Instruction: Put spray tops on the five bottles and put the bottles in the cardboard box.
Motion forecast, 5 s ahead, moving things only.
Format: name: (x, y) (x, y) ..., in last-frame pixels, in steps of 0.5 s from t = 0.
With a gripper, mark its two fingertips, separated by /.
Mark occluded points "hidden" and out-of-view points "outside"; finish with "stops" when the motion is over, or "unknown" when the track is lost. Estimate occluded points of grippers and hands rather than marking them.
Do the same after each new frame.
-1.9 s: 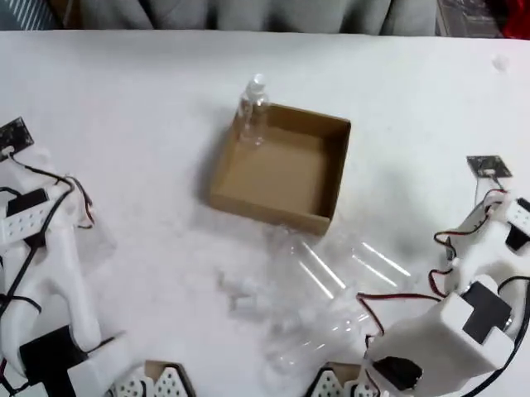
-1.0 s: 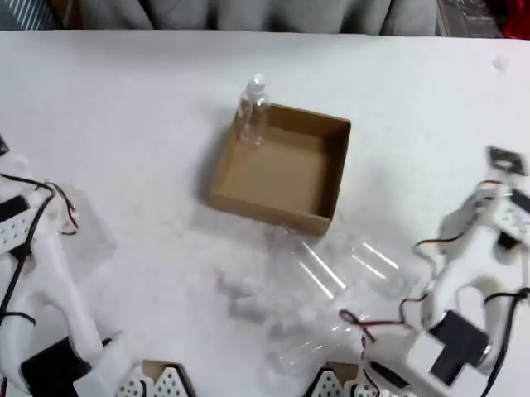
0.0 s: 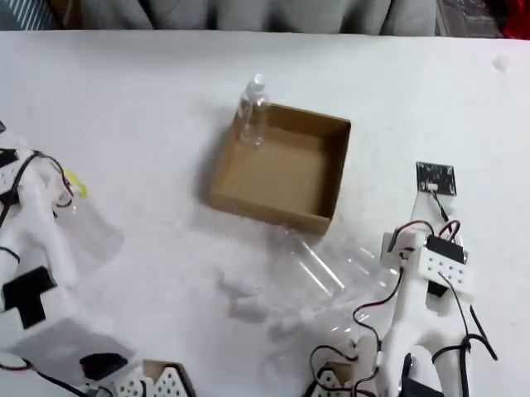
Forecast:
clear plastic bottle: (81, 222) (82, 223) (82, 223) (80, 227) (87, 229) (108, 227) (120, 222) (119, 223) (122, 225) stops
left gripper: (50, 220)/(86, 196) (51, 224)/(96, 196) (53, 228)/(107, 197) (58, 231)/(97, 214) (66, 229)/(104, 216) (87, 222)/(126, 217) (97, 221)/(143, 217) (97, 219)/(140, 216) (102, 220)/(143, 220) (106, 221)/(148, 223) (106, 221)/(149, 222)
right gripper: (394, 251)/(425, 258) (394, 251)/(425, 258) (394, 251)/(425, 258) (397, 252)/(427, 259) (409, 256)/(439, 265) (414, 273)/(443, 286) (407, 275)/(436, 288) (404, 273)/(433, 287) (405, 271)/(434, 284) (433, 258)/(461, 272) (453, 245)/(480, 259)

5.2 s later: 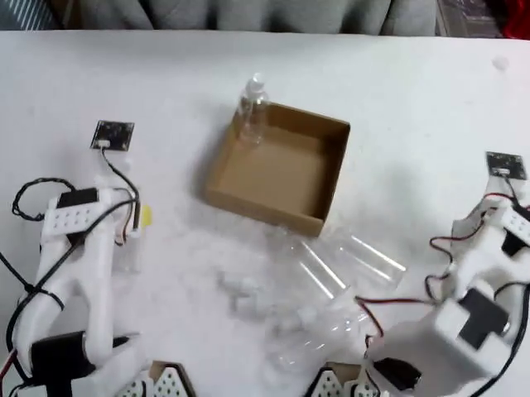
clear plastic bottle: (125, 227) (125, 225) (123, 217) (143, 195) (184, 189) (201, 192) (207, 195) (213, 195) stops
white spray top: hidden hidden hidden hidden (448, 162) (371, 86) (277, 85) (247, 97) (228, 103) (242, 94) (236, 94)
left gripper: (106, 221)/(149, 222) (105, 218)/(148, 220) (102, 206)/(143, 207) (127, 178)/(167, 180) (171, 165)/(212, 177) (186, 172)/(227, 183) (193, 177)/(234, 189) (203, 176)/(242, 194) stops
right gripper: (455, 241)/(480, 255) (447, 235)/(466, 245) (443, 222)/(463, 232) (443, 223)/(470, 230) (429, 150)/(465, 152) (348, 71)/(393, 67) (252, 70)/(297, 57) (222, 86)/(261, 69) (204, 95)/(238, 77) (218, 83)/(253, 66) (213, 83)/(247, 66)

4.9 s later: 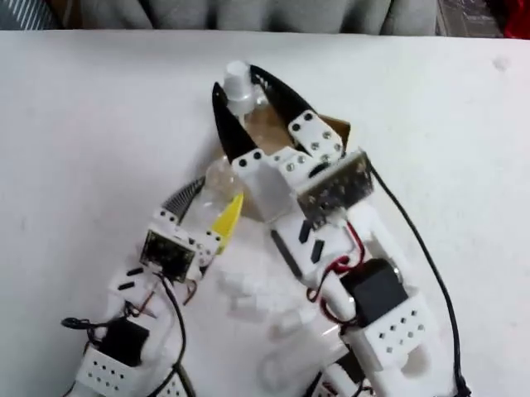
clear plastic bottle: (213, 196) (213, 196) hidden hidden (303, 176) (305, 173) (295, 171) (300, 172) (299, 172) (295, 171) (291, 171)
white spray top: (239, 93) (224, 98) (224, 100) (261, 101) (327, 132) hidden hidden hidden hidden (430, 237) (430, 237)
left gripper: (205, 175)/(243, 194) (206, 175)/(238, 194) (208, 178)/(214, 182) (203, 185)/(207, 188) (200, 198)/(205, 199) (199, 203)/(204, 203) (202, 194)/(208, 197) (201, 194)/(223, 202) stops
right gripper: (216, 82)/(250, 65) (201, 88)/(234, 70) (203, 91)/(233, 75) (240, 90)/(269, 77) (311, 125)/(337, 117) (392, 183)/(417, 179) (389, 211)/(415, 208) (368, 166)/(405, 163) (330, 160)/(366, 154) (293, 164)/(326, 157) (281, 173)/(314, 168)

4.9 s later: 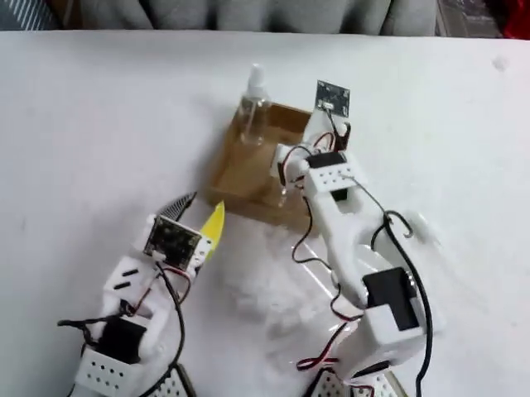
clear plastic bottle: (291, 171) (292, 171) (268, 181) (245, 191) (228, 207) (223, 232) (219, 247) stops
left gripper: (197, 192)/(223, 201) (197, 192)/(223, 201) (139, 196)/(167, 198) (81, 200)/(111, 196) (42, 206)/(73, 197) (32, 215)/(64, 204) (46, 222)/(76, 216) (94, 227)/(119, 234) (143, 231)/(163, 253) (170, 256)/(181, 290) (191, 287)/(192, 332)
right gripper: (282, 172)/(315, 167) (280, 175)/(309, 174) (254, 185)/(282, 177) (229, 196)/(255, 180) (213, 214)/(236, 192) (211, 243)/(230, 217) (246, 263)/(263, 242) (336, 270)/(354, 267) (425, 277)/(446, 293) (445, 280)/(466, 299) (448, 282)/(468, 301)

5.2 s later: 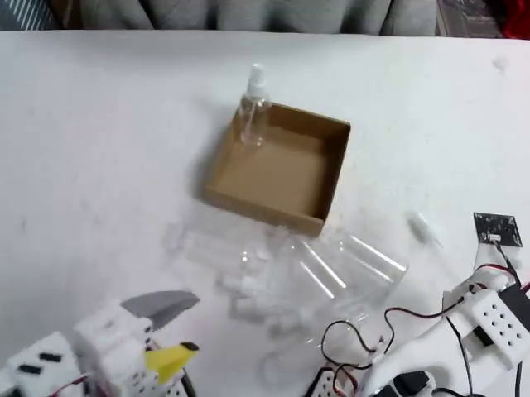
clear plastic bottle: (219, 247) (219, 247) (220, 247) (221, 247) (222, 247) (224, 245) (227, 244) (189, 229) (133, 231) (121, 231) (123, 233)
left gripper: (200, 299)/(197, 349) (213, 275)/(207, 321) (223, 256)/(217, 298) (229, 243)/(224, 285) (233, 233)/(230, 274) (232, 230)/(228, 270) (231, 228)/(226, 266) (188, 216)/(207, 248) (124, 215)/(164, 224) (105, 218)/(147, 219) (107, 219)/(148, 221)
right gripper: (449, 283)/(470, 302) (449, 283)/(470, 302) (448, 284)/(469, 303) (447, 286)/(467, 305) (445, 287)/(466, 306) (445, 287)/(466, 306) (445, 286)/(465, 305) (445, 284)/(465, 303) (432, 266)/(457, 278) (415, 233)/(447, 231) (409, 224)/(439, 221)

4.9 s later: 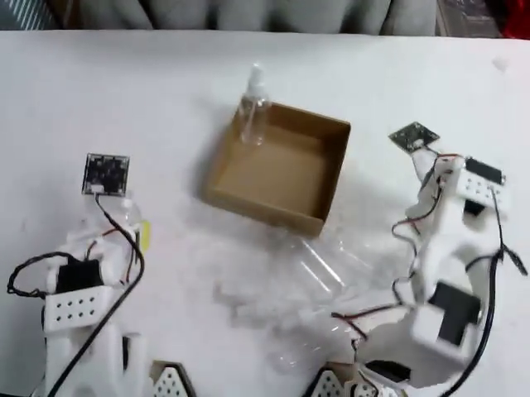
clear plastic bottle: (123, 233) (123, 233) (130, 225) (145, 202) (165, 194) (190, 197) (200, 199) stops
white spray top: hidden hidden hidden hidden hidden (311, 90) (263, 102) (219, 104) (205, 101) (198, 114) (211, 139)
left gripper: (107, 219)/(148, 221) (107, 219)/(148, 221) (114, 209)/(156, 210) (131, 183)/(175, 185) (154, 171)/(199, 178) (180, 172)/(225, 184) (191, 173)/(236, 187) (191, 173)/(236, 188) (191, 173)/(235, 189) stops
right gripper: (408, 223)/(441, 221) (411, 229)/(434, 221) (420, 208)/(441, 201) (406, 188)/(433, 181) (365, 151)/(398, 145) (312, 100)/(348, 95) (240, 94)/(281, 82) (195, 98)/(234, 81) (182, 97)/(217, 81) (178, 114)/(207, 98) (185, 131)/(224, 115)

